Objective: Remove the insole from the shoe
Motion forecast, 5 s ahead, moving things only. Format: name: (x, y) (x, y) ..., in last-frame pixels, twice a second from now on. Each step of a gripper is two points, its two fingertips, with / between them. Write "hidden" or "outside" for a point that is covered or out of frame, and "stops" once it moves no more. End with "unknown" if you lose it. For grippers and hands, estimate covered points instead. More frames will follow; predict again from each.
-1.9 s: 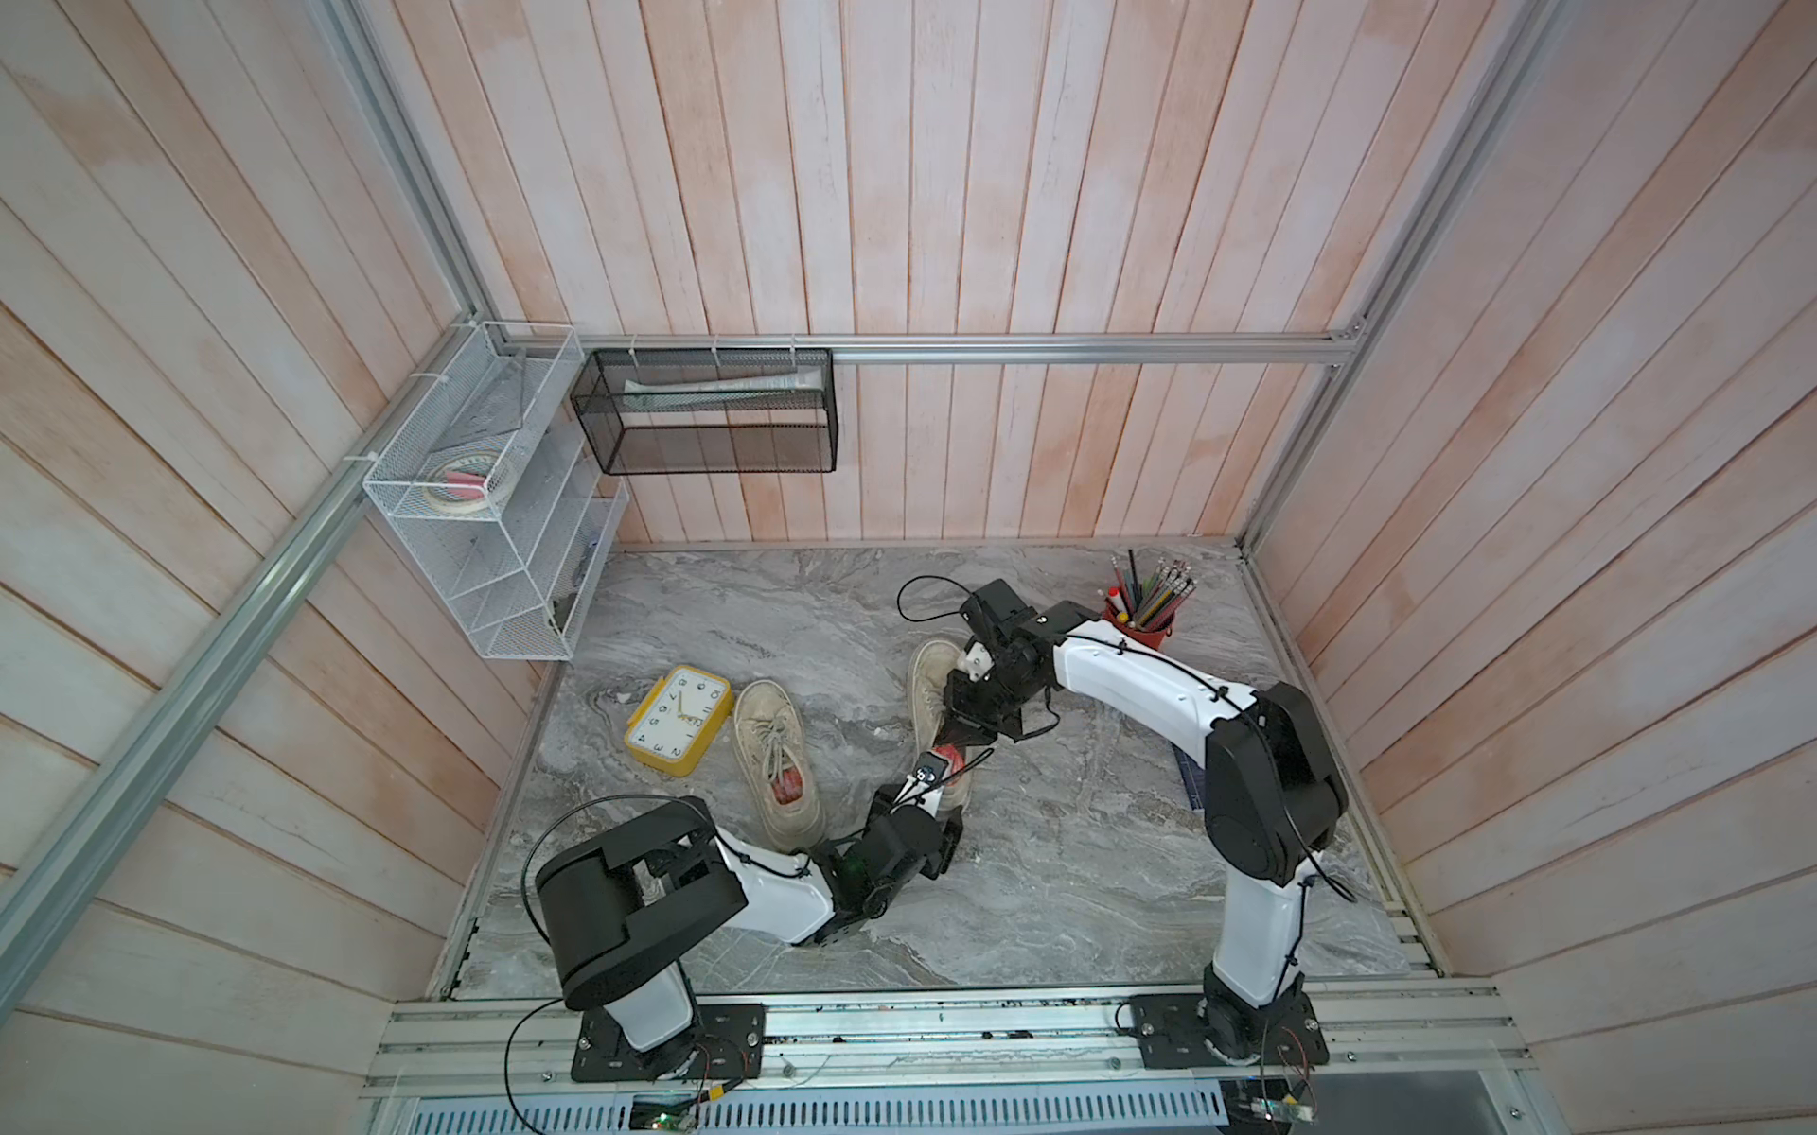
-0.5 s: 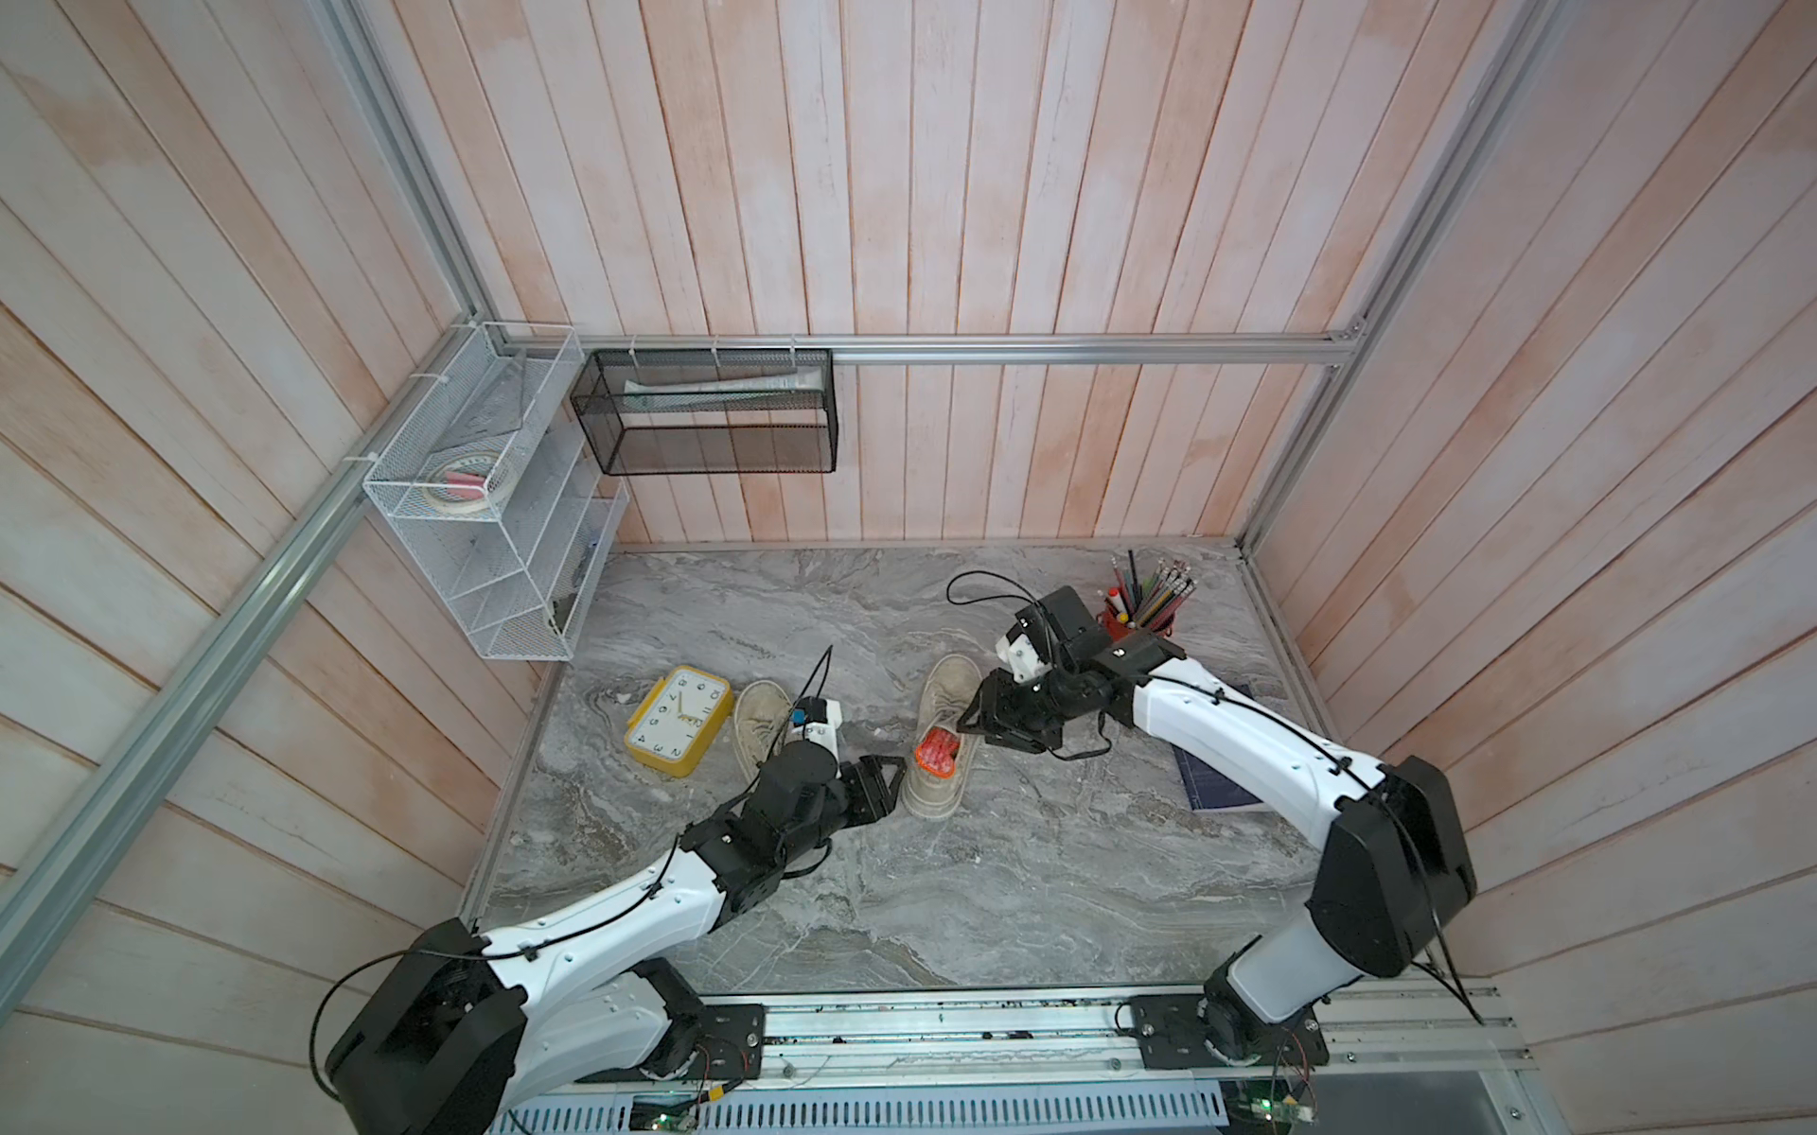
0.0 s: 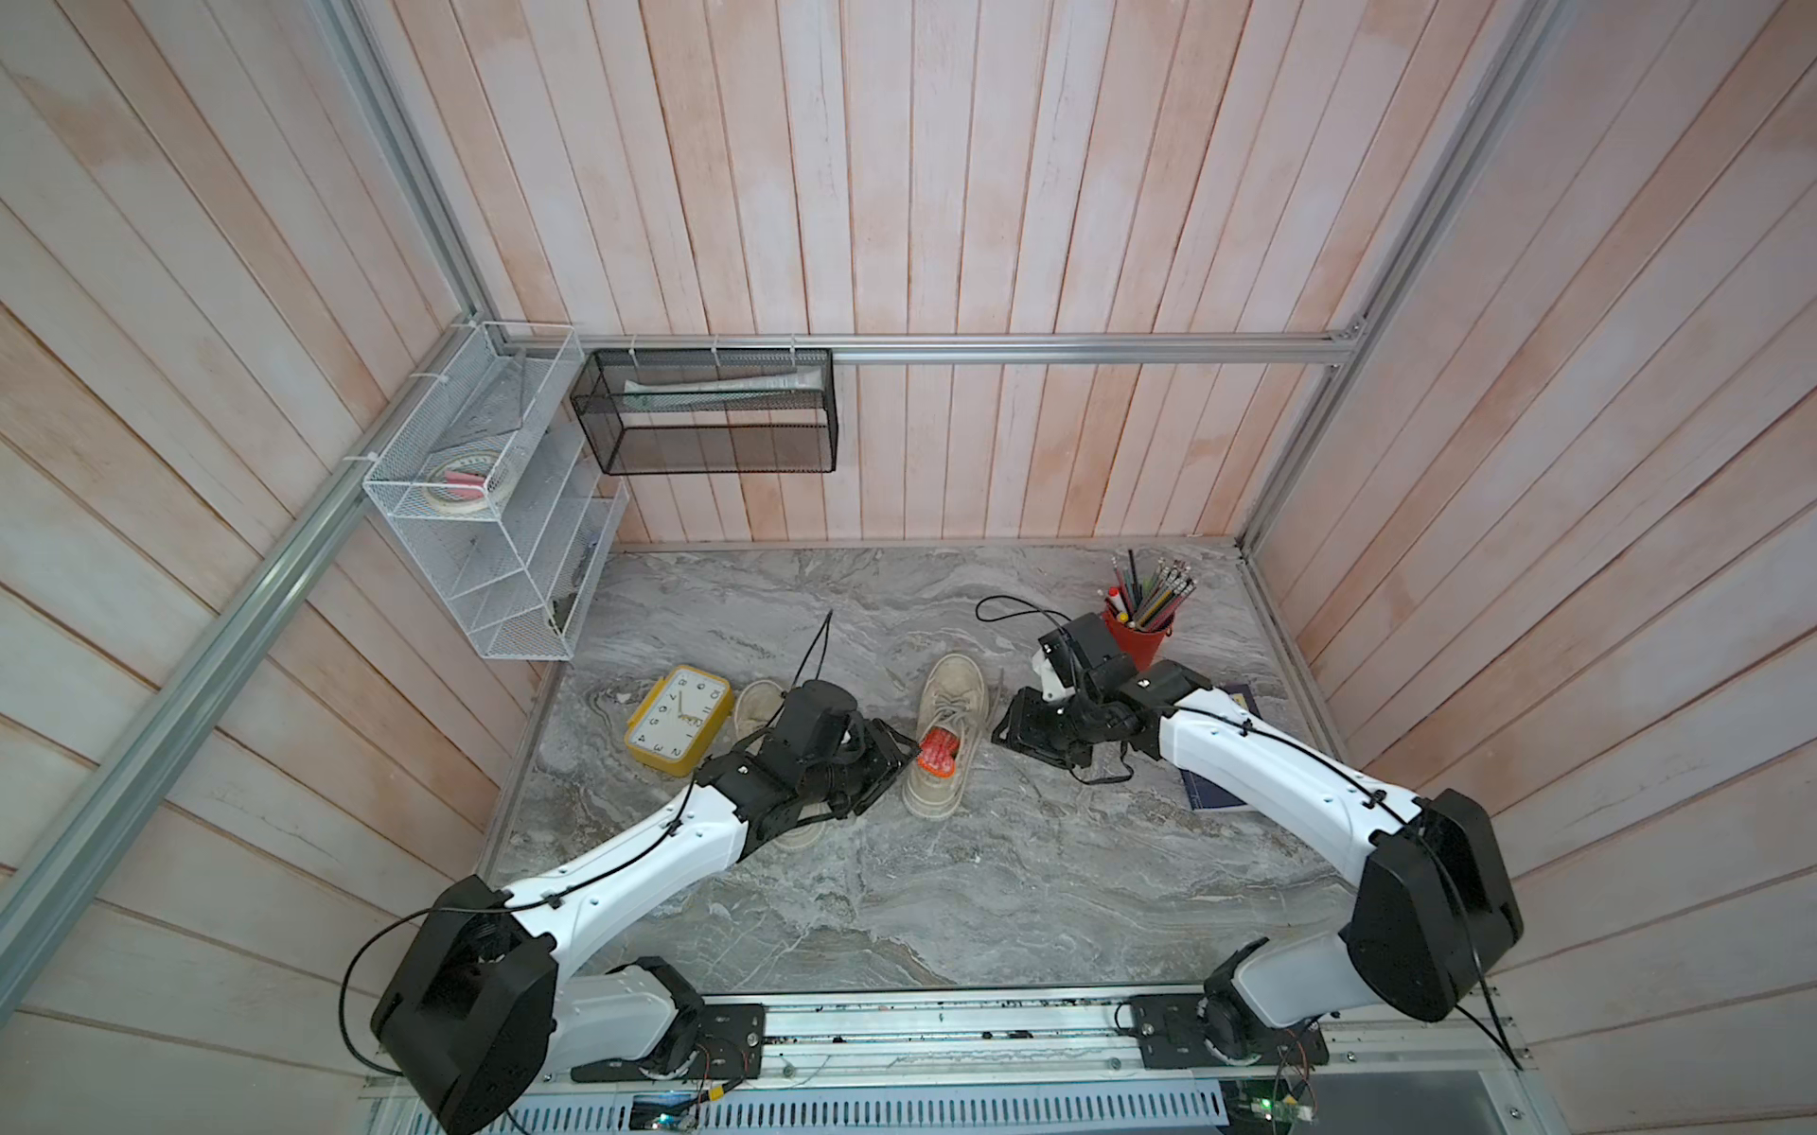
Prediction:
beige lace-up shoe: (943, 735) (943, 735) (943, 735) (943, 735) (936, 718) (926, 682) (941, 671) stops
red-orange insole: (943, 738) (943, 738) (943, 738) (943, 738) (937, 724) (930, 701) (936, 701) (942, 701) (948, 706) (973, 727) (1017, 792)
robot's left gripper: (895, 774)/(919, 749) (914, 770)/(930, 752) (925, 764)/(928, 761) (926, 758)/(928, 756) (924, 748)/(925, 746) (911, 740)/(912, 738) (911, 742)/(912, 740) (922, 737)/(923, 735) (929, 743)/(930, 741) (923, 750)/(934, 727) (874, 731)/(894, 705)
robot's right gripper: (994, 737)/(1020, 748) (1002, 739)/(1027, 750) (994, 741)/(1018, 747) (951, 733)/(976, 729) (955, 707)/(957, 707) (948, 662)/(950, 662) (944, 641)/(977, 639) (1002, 664)/(1030, 695) (957, 682)/(964, 731) (946, 703)/(946, 705) (1011, 802)/(1013, 803)

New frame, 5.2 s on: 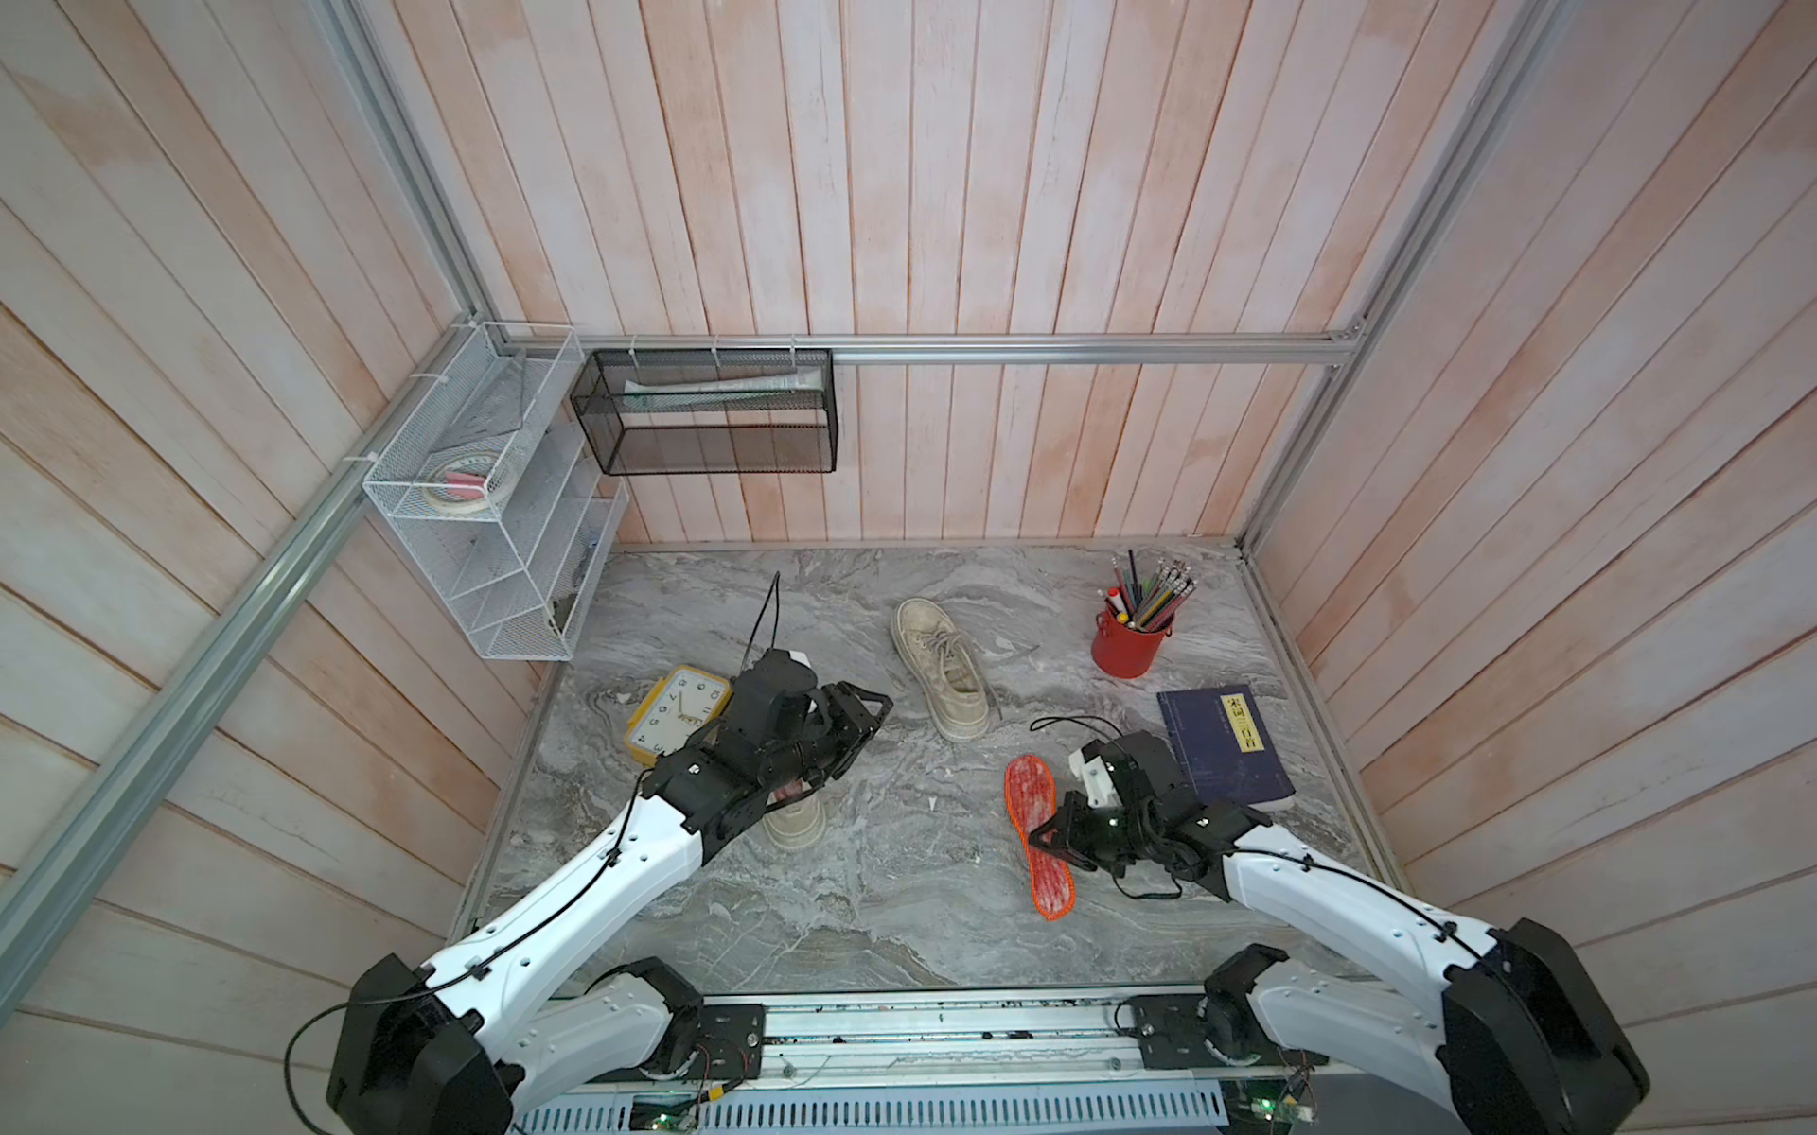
robot's left gripper: (870, 728)/(890, 702) (860, 734)/(883, 709) (774, 726)/(801, 703) (756, 741)/(777, 727) (773, 764)/(790, 751) (776, 759)/(795, 745) (779, 760)/(794, 748) (787, 753)/(789, 752) (785, 746)/(786, 745) (784, 744)/(785, 743) (776, 714)/(777, 713)
robot's right gripper: (1031, 838)/(1033, 839) (1047, 824)/(1082, 840) (1017, 772)/(1059, 777) (904, 756)/(931, 754) (887, 752)/(914, 752) (891, 756)/(919, 757) (896, 762)/(923, 762) (863, 769)/(891, 763) (802, 771)/(828, 759) (783, 776)/(808, 763) (799, 759)/(802, 758)

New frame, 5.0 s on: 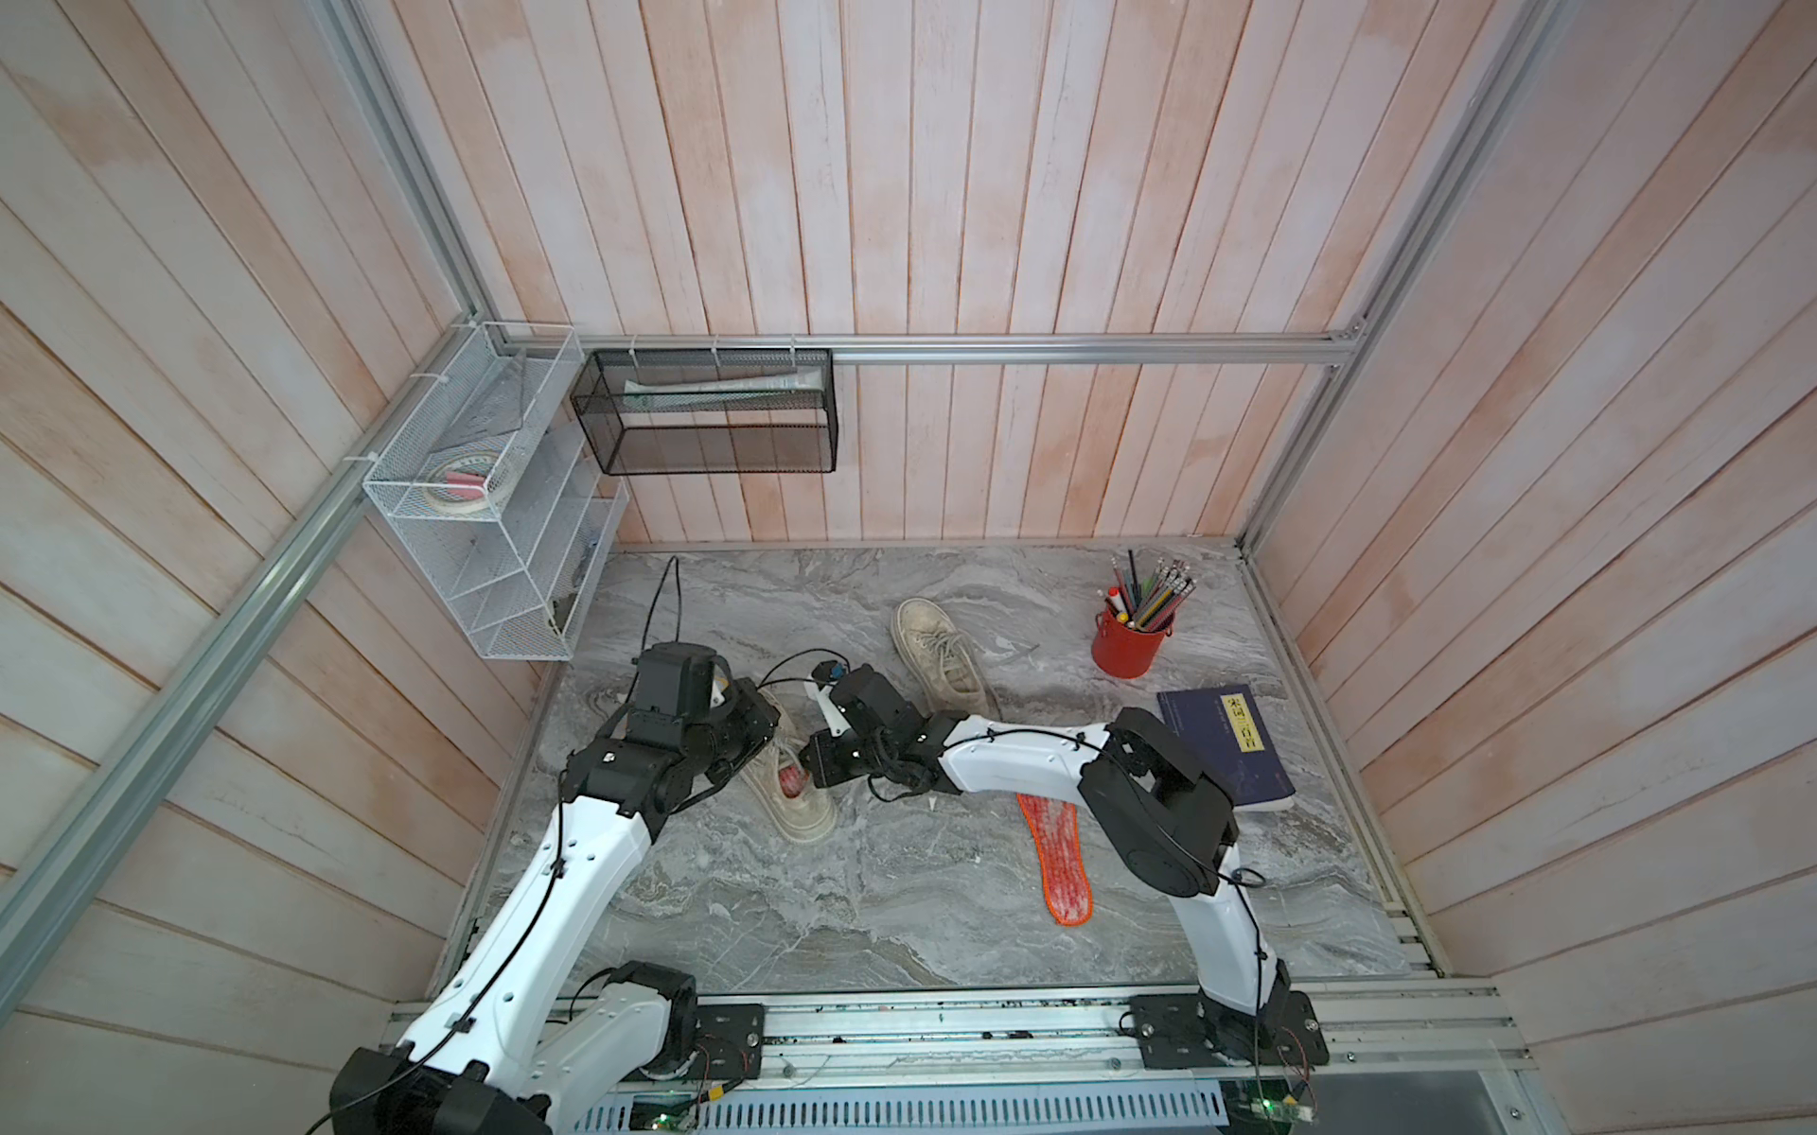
beige lace-up shoe: (784, 760) (830, 748) (840, 742) stops
robot's left gripper: (776, 714)/(777, 713) (813, 674)/(814, 673) (807, 677)/(808, 676) (764, 698)/(765, 697) (726, 743)/(749, 704) (804, 746)/(827, 729) (802, 742)/(828, 718) (803, 744)/(830, 711) (824, 713)/(826, 710) (817, 689)/(817, 689) (805, 707)/(805, 707)
robot's right gripper: (799, 759)/(802, 758) (861, 738)/(862, 738) (848, 732)/(879, 734) (895, 726)/(930, 725) (923, 739)/(960, 739) (923, 733)/(952, 730) (879, 732)/(898, 727) (878, 739)/(906, 732) (877, 742)/(903, 734) (864, 734)/(877, 729) (853, 736)/(876, 729)

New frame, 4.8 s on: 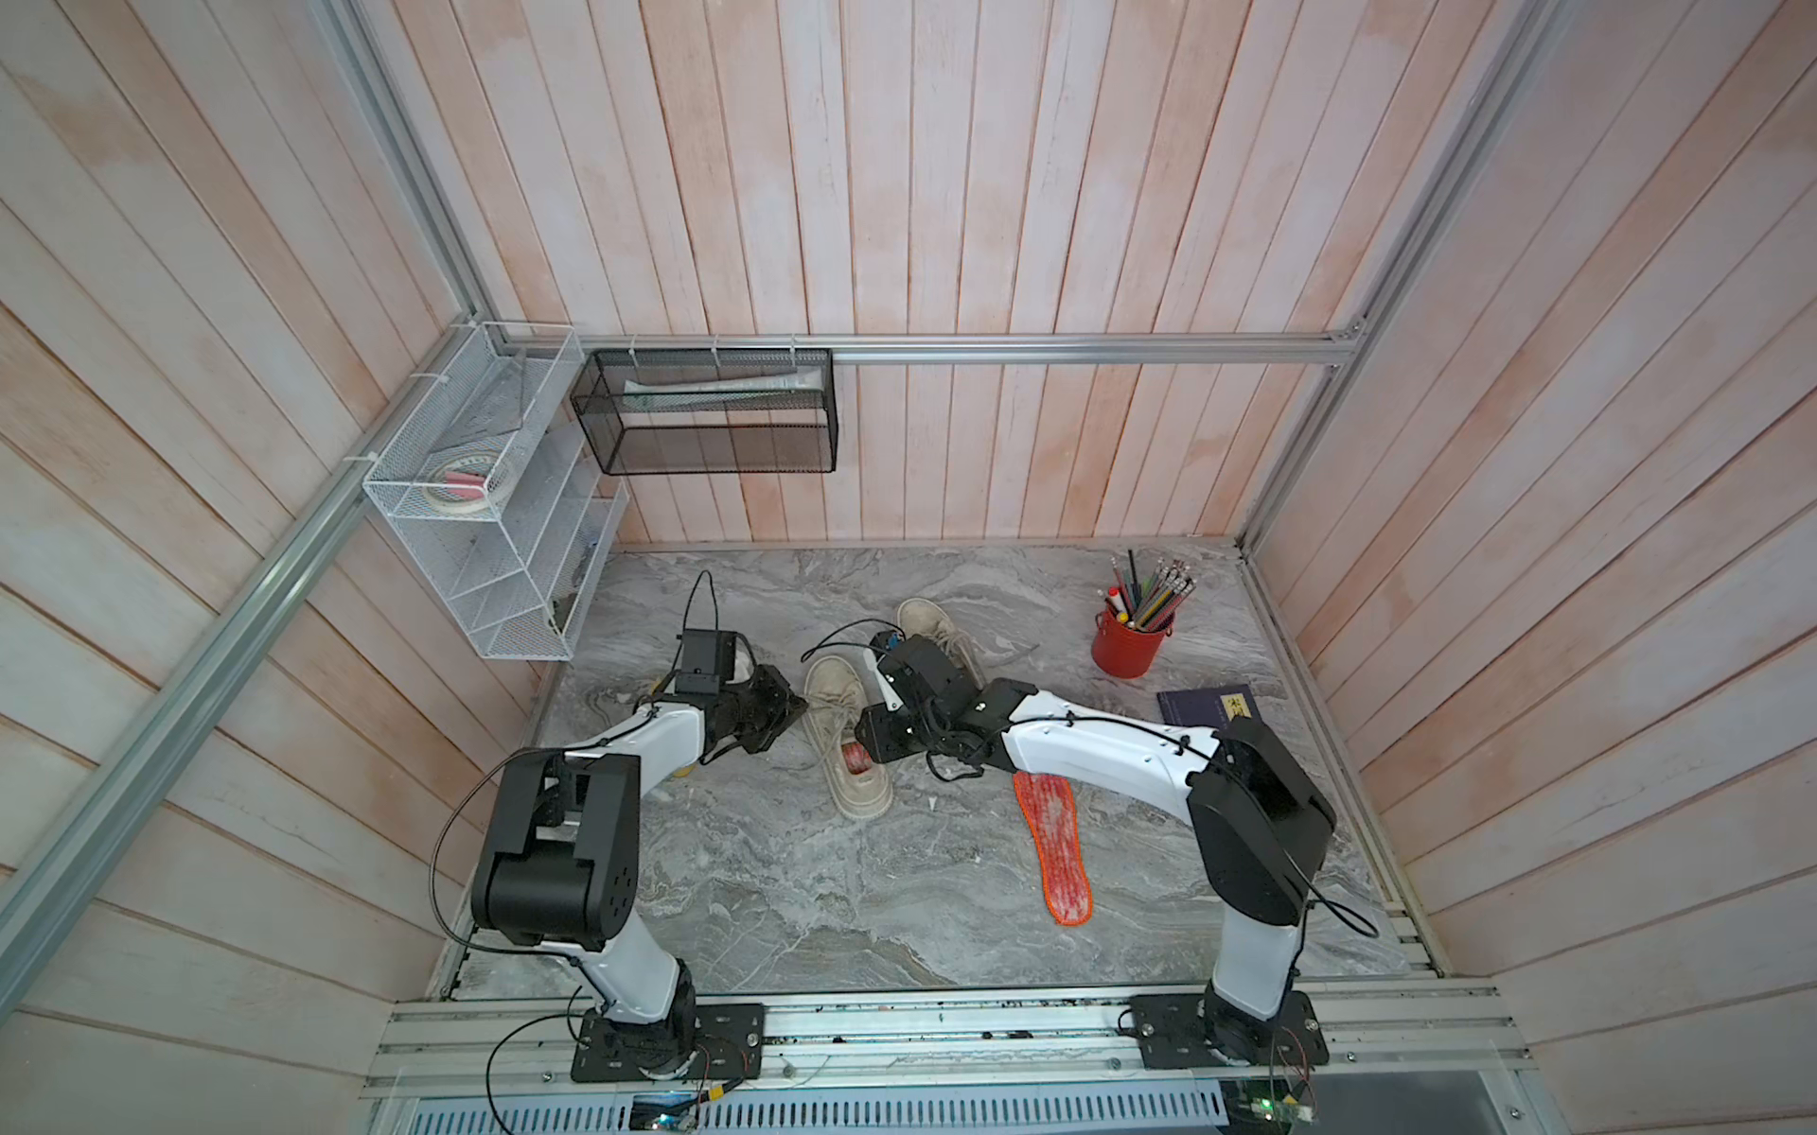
robot's left gripper: (805, 704)/(806, 704) (805, 711)/(805, 710) (805, 710)/(805, 710) (805, 710)/(805, 710) (780, 708)/(802, 683) (795, 765)/(821, 742) (791, 792)/(816, 766) (783, 799)/(806, 774) (663, 815)/(687, 774) (782, 774)/(817, 758) (813, 774)/(844, 775)
robot's right gripper: (856, 734)/(879, 727) (843, 733)/(859, 730) (849, 745)/(867, 744) (855, 725)/(866, 724) (863, 709)/(864, 709) (869, 714)/(870, 714) (879, 680)/(880, 679) (841, 659)/(841, 659) (713, 731)/(741, 717) (837, 667)/(872, 656) (978, 694)/(1010, 697)

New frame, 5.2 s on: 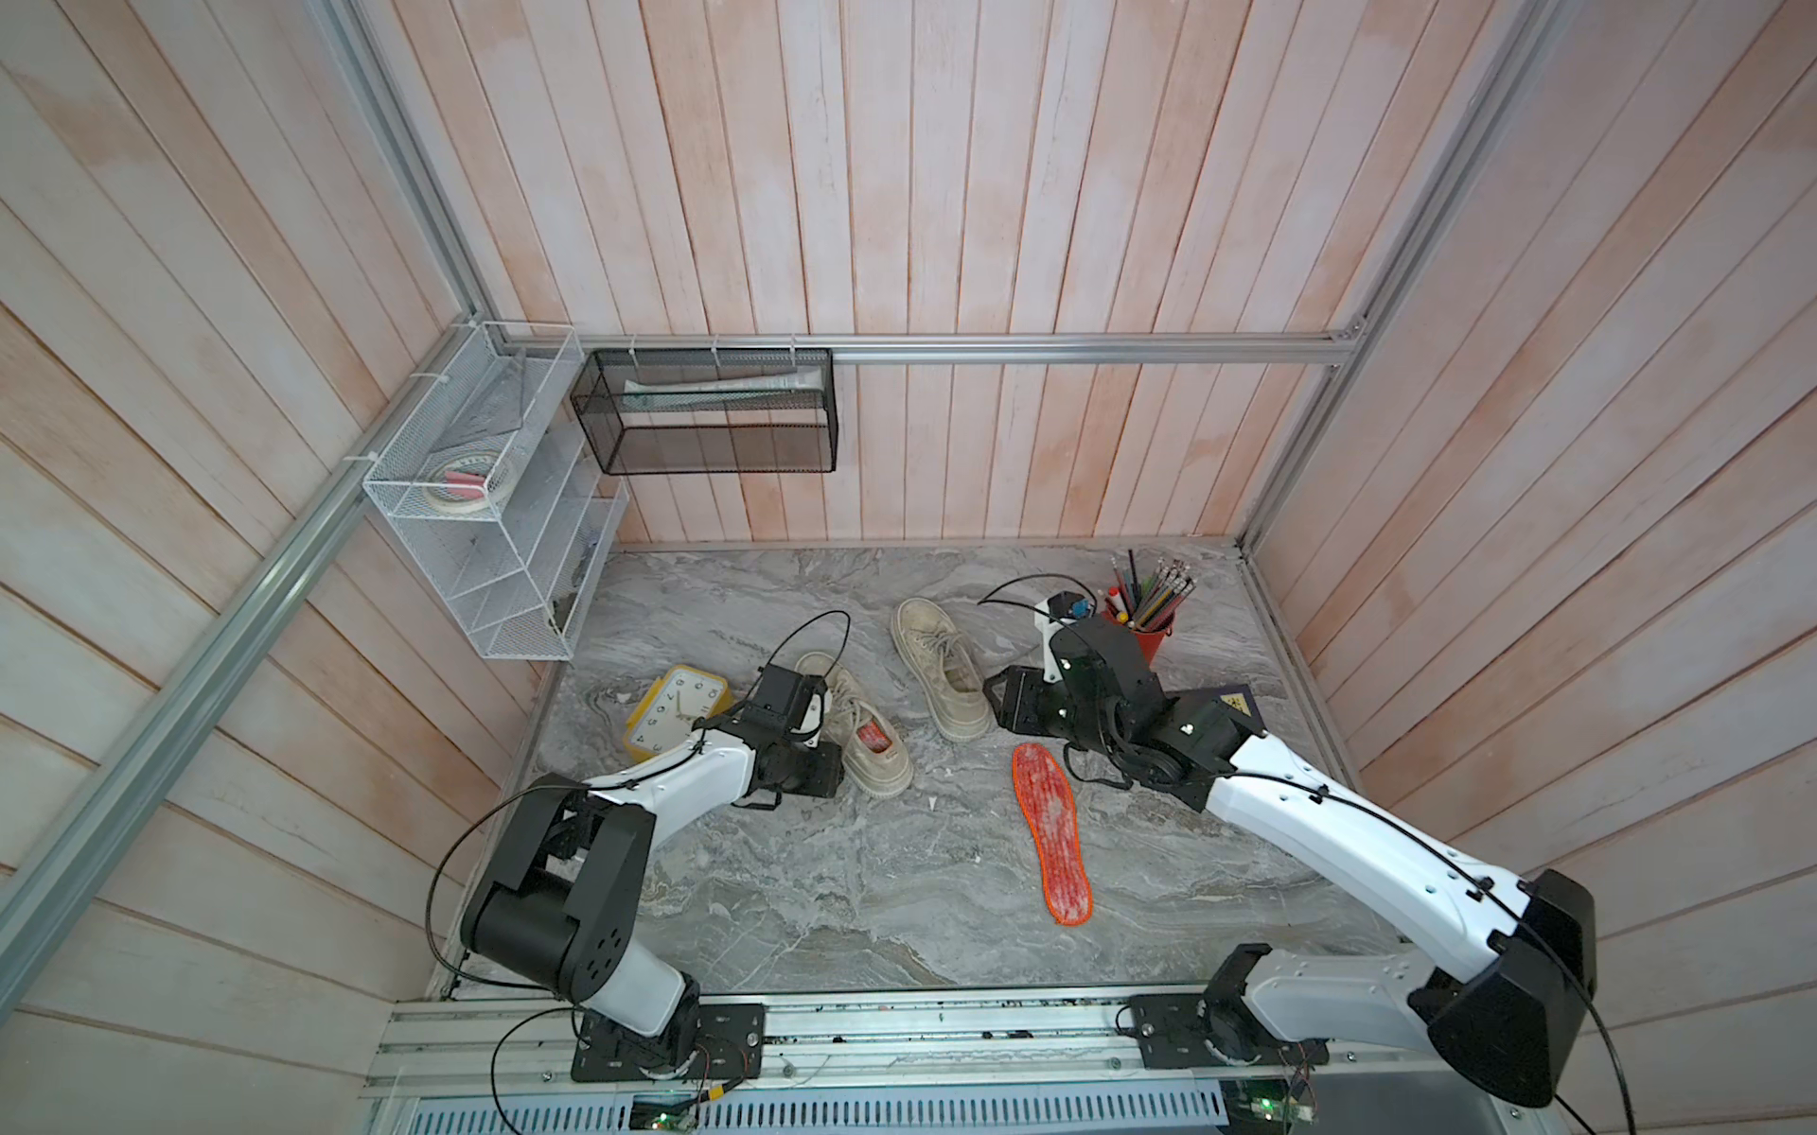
beige lace-up shoe: (852, 724) (852, 724) (852, 724) (852, 724) (852, 724) (852, 724) (858, 767) (880, 794) stops
robot's left gripper: (813, 773)/(843, 776) (831, 770)/(832, 770) (872, 680)/(873, 680) (850, 658)/(899, 634) (732, 702)/(777, 663) (728, 728)/(768, 689) (729, 738)/(768, 704) (759, 758)/(799, 726) (778, 761)/(819, 732) (796, 766)/(836, 739) (805, 782)/(844, 763)
robot's right gripper: (985, 685)/(1017, 689) (993, 687)/(1024, 692) (997, 684)/(1027, 689) (963, 697)/(991, 699) (866, 719)/(891, 709) (870, 718)/(872, 717) (889, 774)/(890, 773) (892, 751)/(919, 742) (874, 750)/(890, 779) (887, 767)/(899, 800) (881, 751)/(892, 778)

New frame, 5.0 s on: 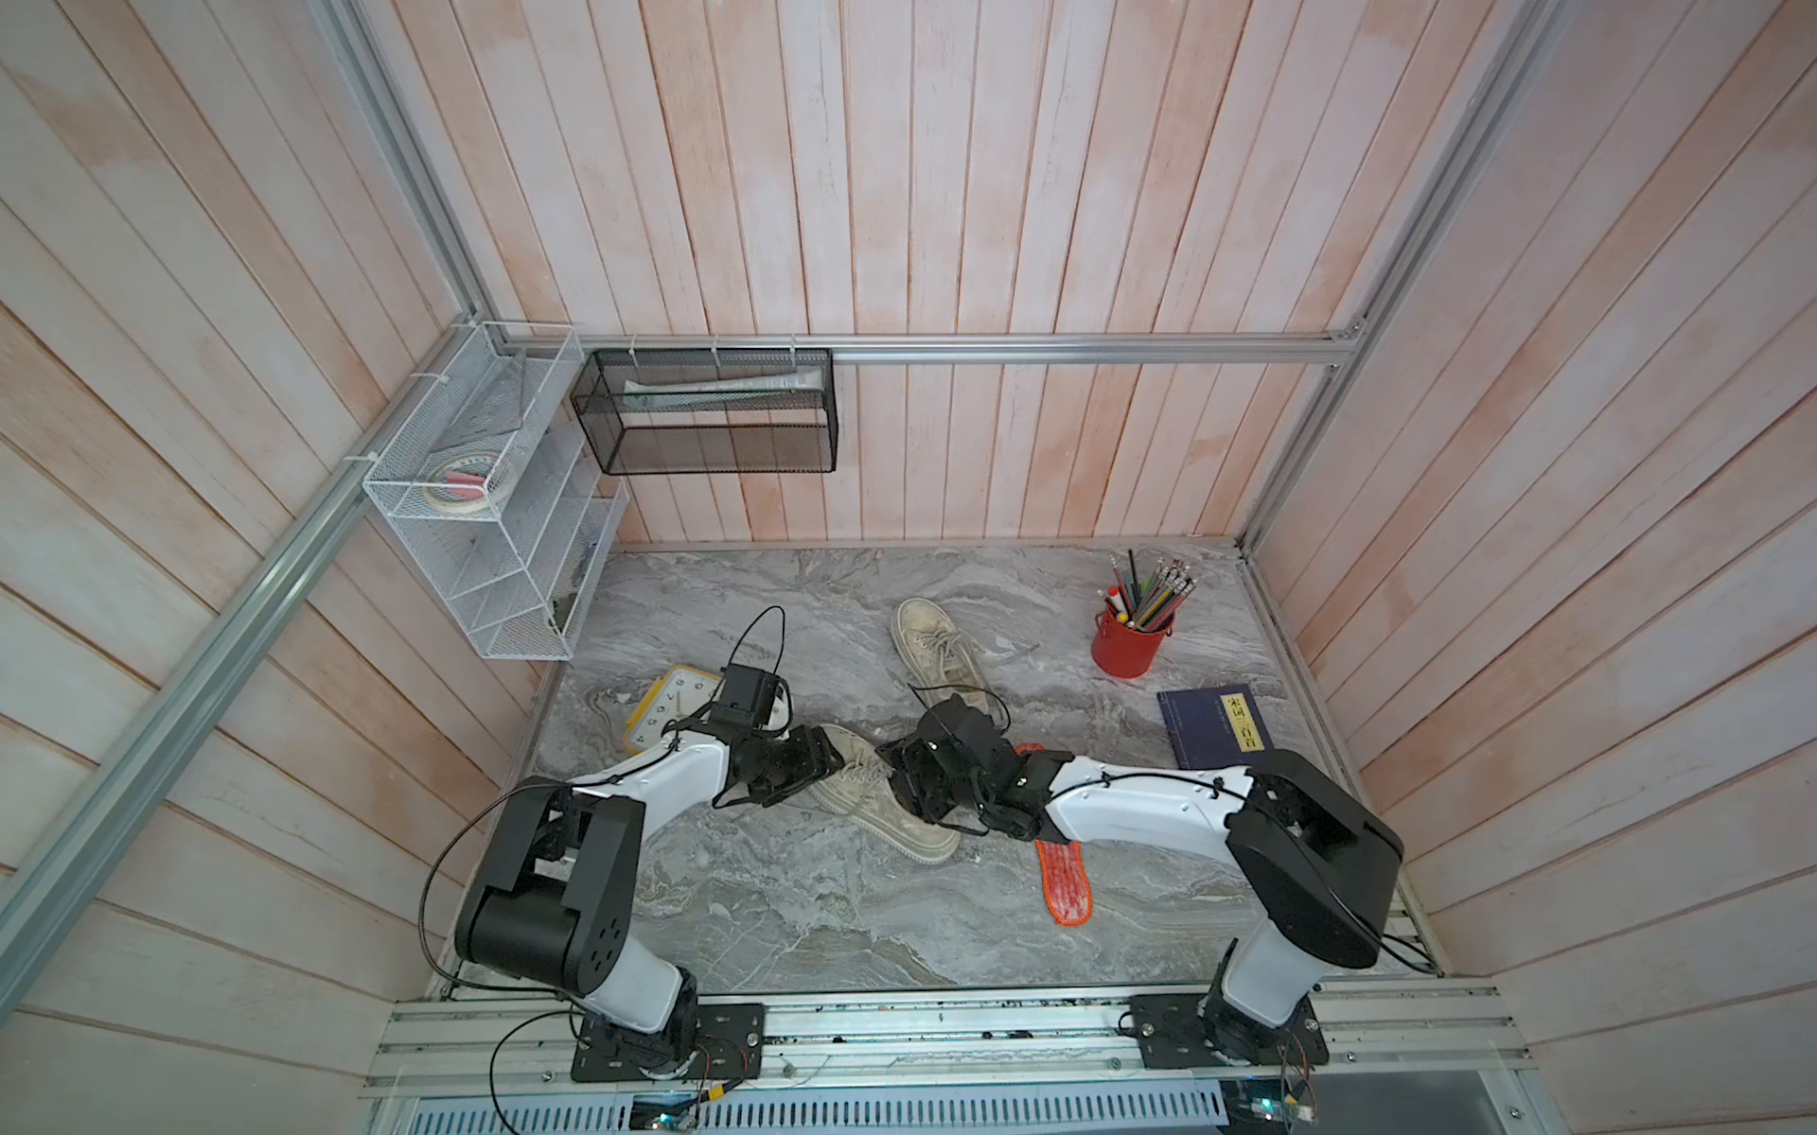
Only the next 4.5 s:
robot's left gripper: (806, 783)/(843, 764) (806, 783)/(841, 767) (813, 771)/(849, 758) (812, 769)/(848, 758) (827, 765)/(864, 758) (831, 765)/(867, 759) (838, 771)/(875, 765) (845, 788)/(880, 784) (827, 784)/(858, 773) (814, 730)/(850, 714)
robot's right gripper: (880, 749)/(891, 776) (870, 734)/(879, 757) (861, 727)/(871, 747) (852, 713)/(861, 731) (857, 732)/(864, 743) (841, 714)/(856, 738) (856, 655)/(886, 686) (882, 564)/(921, 576) (891, 774)/(921, 763) (915, 810)/(930, 802)

